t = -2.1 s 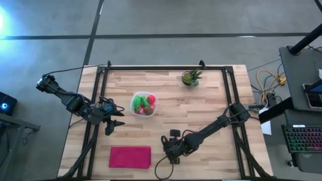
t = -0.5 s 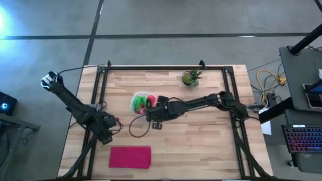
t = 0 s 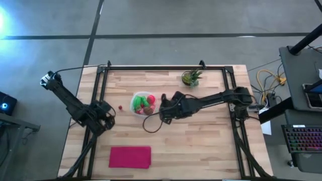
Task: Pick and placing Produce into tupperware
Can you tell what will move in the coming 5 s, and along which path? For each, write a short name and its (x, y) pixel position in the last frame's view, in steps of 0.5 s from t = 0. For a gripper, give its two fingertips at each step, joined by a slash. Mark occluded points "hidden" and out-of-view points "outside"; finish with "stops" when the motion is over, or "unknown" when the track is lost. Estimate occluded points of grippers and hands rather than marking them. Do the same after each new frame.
small dark red toy fruit: (120, 108) (127, 104) hidden hidden hidden hidden hidden hidden hidden hidden hidden
robot's left gripper: (111, 112)/(115, 117) (111, 100)/(117, 102) (121, 99)/(127, 100) (128, 102)/(132, 106) (131, 101)/(135, 104) (131, 101)/(134, 103) (131, 102)/(134, 104) (132, 102)/(134, 104) (131, 103)/(133, 104) (137, 98)/(139, 100) (148, 102)/(150, 106)
robot's right gripper: (165, 109)/(171, 100) (174, 104)/(182, 95) (175, 107)/(183, 98) (177, 108)/(185, 99) stops

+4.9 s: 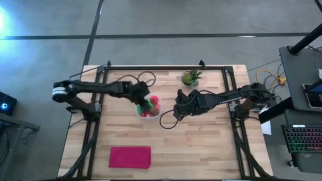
robot's left gripper: (147, 101)/(149, 104) (144, 95)/(146, 101) (125, 91)/(122, 98) (123, 106)/(119, 114) (105, 99)/(101, 107) (106, 95)/(104, 103) (115, 97)/(113, 104) (122, 101)/(121, 107) (125, 102)/(124, 109) (127, 102)/(127, 109) (128, 102)/(128, 109)
robot's right gripper: (178, 107)/(186, 98) (175, 106)/(182, 95) (184, 100)/(188, 87) (174, 125)/(173, 113) (185, 108)/(184, 98) (202, 102)/(202, 93) (205, 105)/(203, 96) (206, 104)/(204, 96) (204, 101)/(204, 93) (202, 104)/(202, 95) (200, 107)/(202, 98)

